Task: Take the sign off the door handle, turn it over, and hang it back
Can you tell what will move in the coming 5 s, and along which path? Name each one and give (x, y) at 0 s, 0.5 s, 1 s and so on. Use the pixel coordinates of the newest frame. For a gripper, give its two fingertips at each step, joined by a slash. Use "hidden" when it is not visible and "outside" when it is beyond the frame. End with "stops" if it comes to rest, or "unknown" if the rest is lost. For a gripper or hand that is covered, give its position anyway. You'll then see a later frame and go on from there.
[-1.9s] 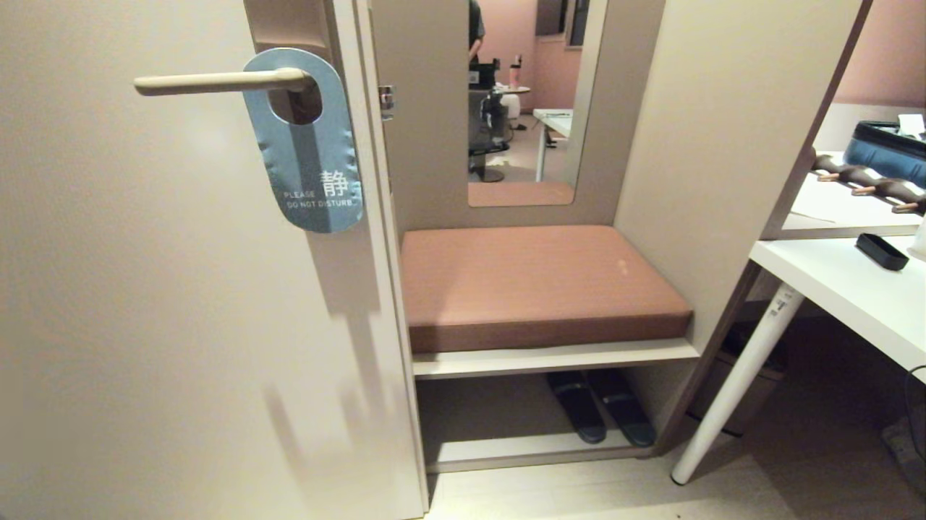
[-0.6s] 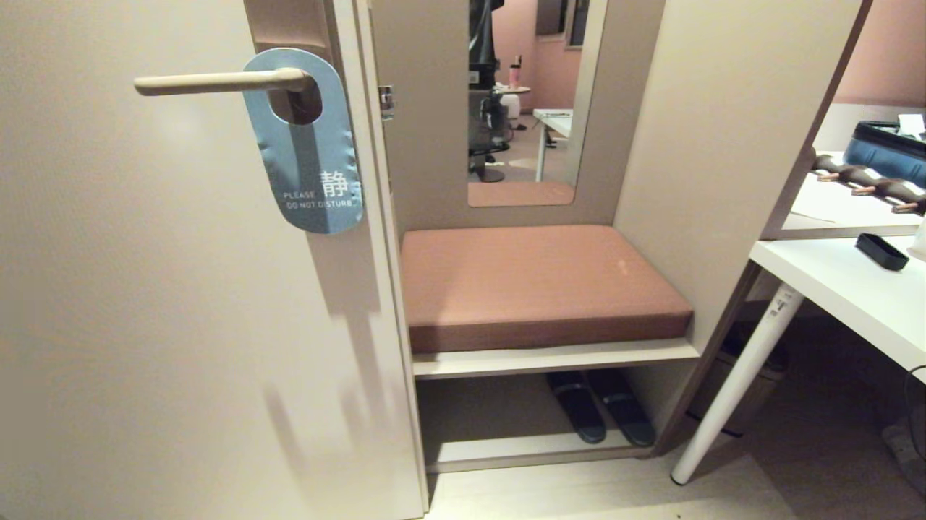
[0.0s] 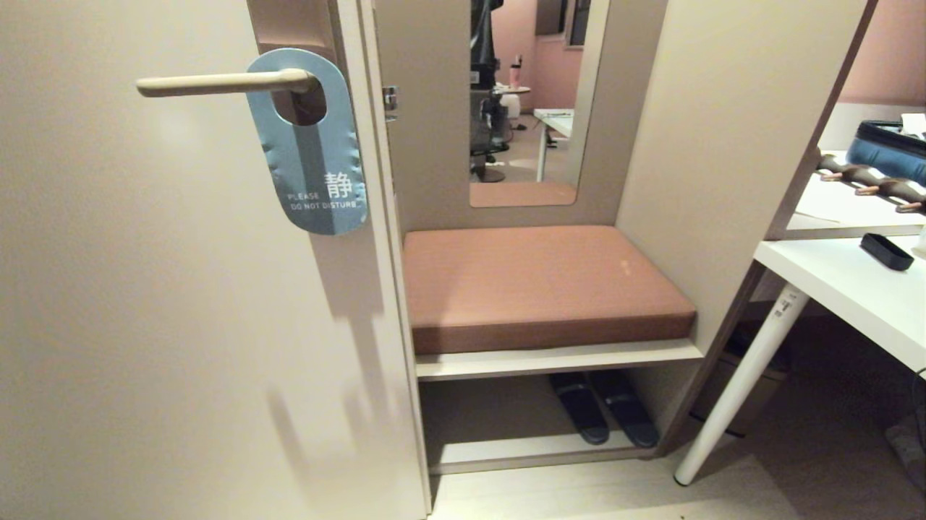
blue do-not-disturb sign: (308, 142) (407, 139) (447, 139) stops
robot's right gripper: outside outside outside outside outside outside outside outside outside (769, 108)/(770, 108) (652, 155)/(651, 154)

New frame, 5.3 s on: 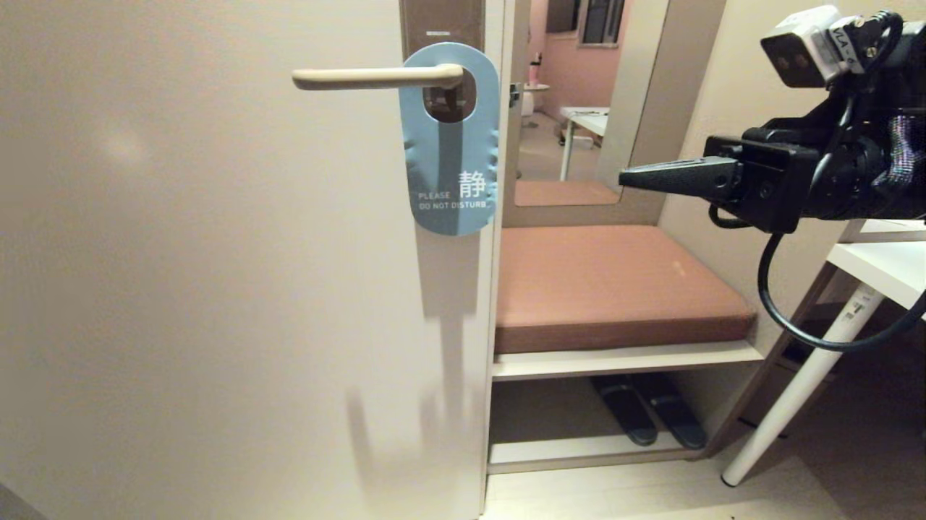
robot's right gripper: (622, 180)/(622, 180) (581, 194)/(578, 191) (562, 178)/(550, 162) (522, 179)/(510, 148) (509, 195)/(499, 161) (522, 187)/(512, 154) (517, 188)/(508, 155) (508, 193)/(502, 161) (493, 190)/(486, 155) (475, 196)/(468, 159) (463, 198)/(459, 162)

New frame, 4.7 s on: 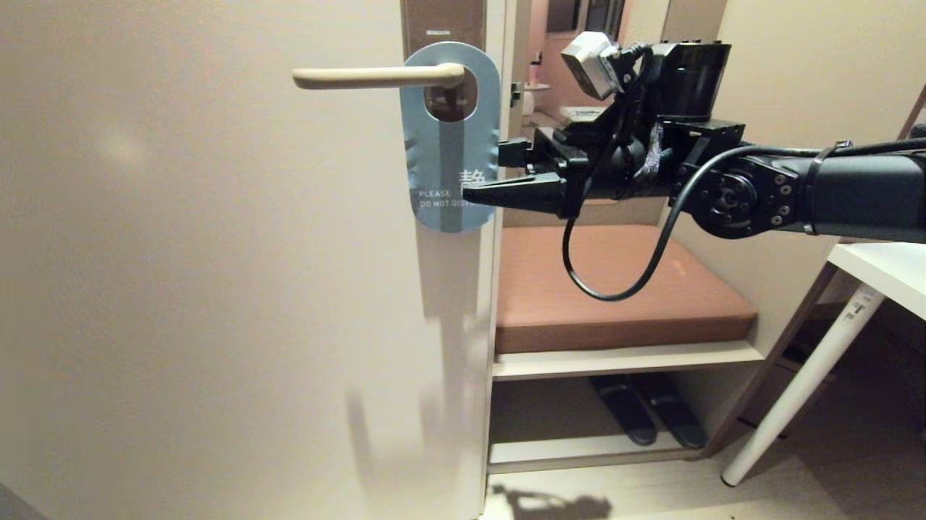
blue do-not-disturb sign: (450, 139) (450, 138) (451, 137) (451, 134) (447, 127) (444, 120) (444, 116) (452, 126) (438, 136) (403, 125) (379, 134)
robot's right gripper: (470, 198)/(464, 161) (460, 189)/(457, 154) (455, 195)/(453, 161) (451, 190)/(450, 168) (453, 168)/(453, 167) (448, 157)/(448, 156) (438, 143)/(438, 142) (452, 154)/(453, 153) (427, 147)/(429, 146) (407, 138)/(408, 137) (383, 154)/(385, 153)

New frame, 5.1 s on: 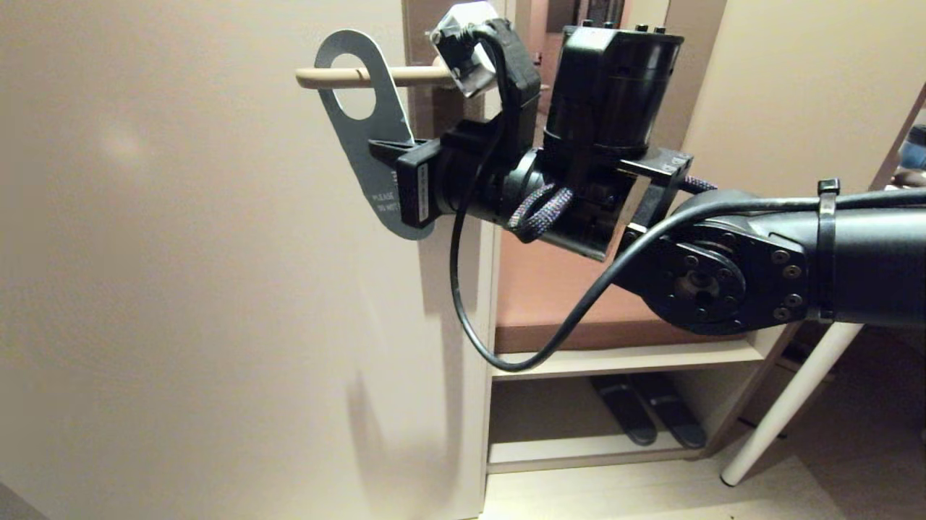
blue do-not-disturb sign: (376, 136) (357, 120) (355, 118) (361, 104) (340, 100) (316, 108) (304, 112) (337, 75) (477, 7) (677, 14) (842, 57)
robot's right gripper: (381, 150)/(383, 149) (370, 136)/(372, 135) (359, 134)/(361, 134) (384, 134)/(386, 134) (346, 130)/(349, 129) (327, 125)/(330, 124) (306, 133)/(309, 132) (331, 80)/(335, 79) outside outside outside

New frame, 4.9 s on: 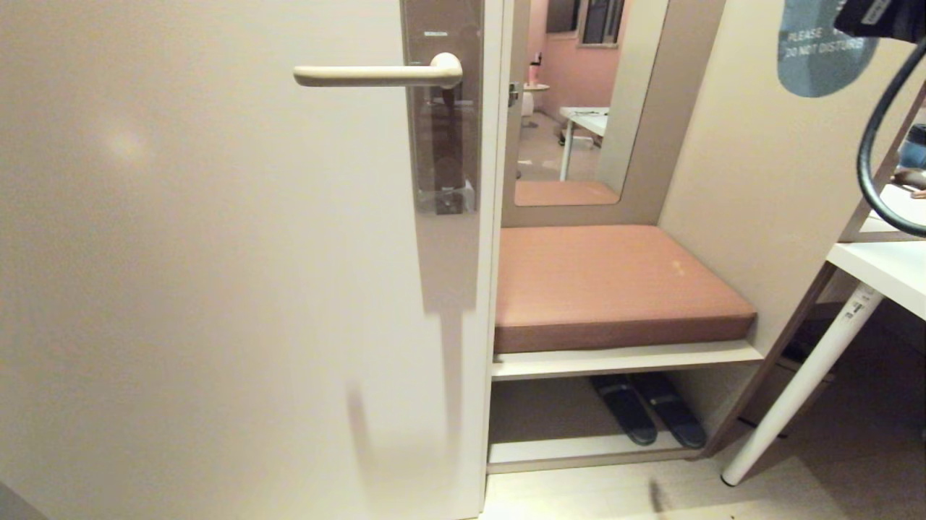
blue do-not-disturb sign: (828, 20) (881, 159) (921, 297) (916, 397) (913, 461) (917, 490) (922, 501) stops

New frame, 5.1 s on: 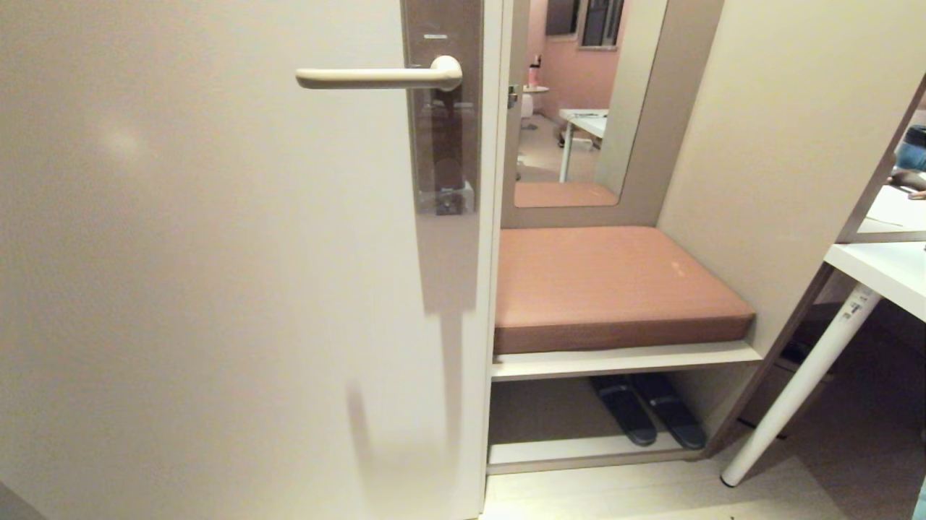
robot's right gripper: outside outside outside outside outside outside outside outside outside (708, 370)/(708, 369) outside

